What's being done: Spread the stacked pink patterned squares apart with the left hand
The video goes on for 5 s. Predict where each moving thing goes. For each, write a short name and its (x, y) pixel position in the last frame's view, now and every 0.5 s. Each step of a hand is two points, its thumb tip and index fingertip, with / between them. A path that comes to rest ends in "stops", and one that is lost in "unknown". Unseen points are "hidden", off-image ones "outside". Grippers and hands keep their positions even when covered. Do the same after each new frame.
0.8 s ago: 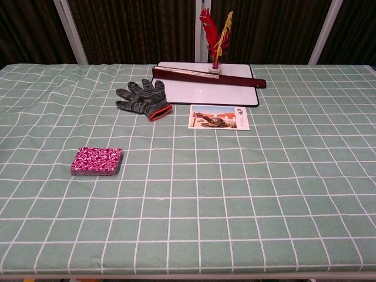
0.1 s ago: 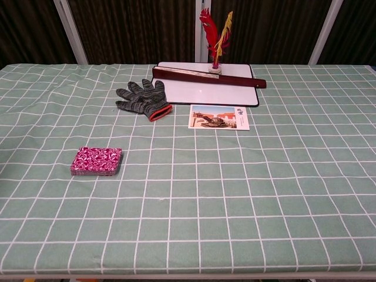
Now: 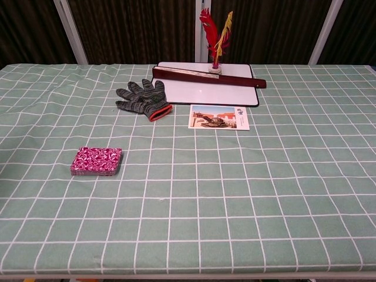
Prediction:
pink patterned card packet: (97, 160) (97, 160) (97, 160) (97, 160) (97, 160) (97, 160) (97, 159) (98, 156) (89, 137) (78, 130) (74, 133)
left robot hand: outside (52, 155)/(73, 108) (72, 168)/(90, 123) (89, 180)/(105, 138) (92, 178)/(104, 143) (93, 174)/(102, 146) (94, 174)/(100, 147) (95, 169)/(99, 144) (88, 151)/(89, 127) (72, 139)/(76, 108) (75, 148)/(84, 112)

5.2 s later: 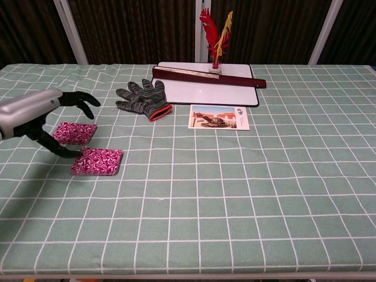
pink patterned card packet: (97, 162) (97, 162) (97, 162) (97, 161) (98, 161) (97, 160) (96, 158) (82, 150) (45, 155) (43, 168) (43, 168)
left robot hand: (82, 154)/(93, 119) (93, 176)/(105, 140) (94, 176)/(102, 146) (94, 175)/(99, 148) (95, 175)/(97, 149) (94, 173)/(96, 148) (93, 171)/(94, 147) (78, 163)/(79, 138) (38, 169)/(43, 140) (20, 174)/(35, 132) (5, 159)/(20, 100)

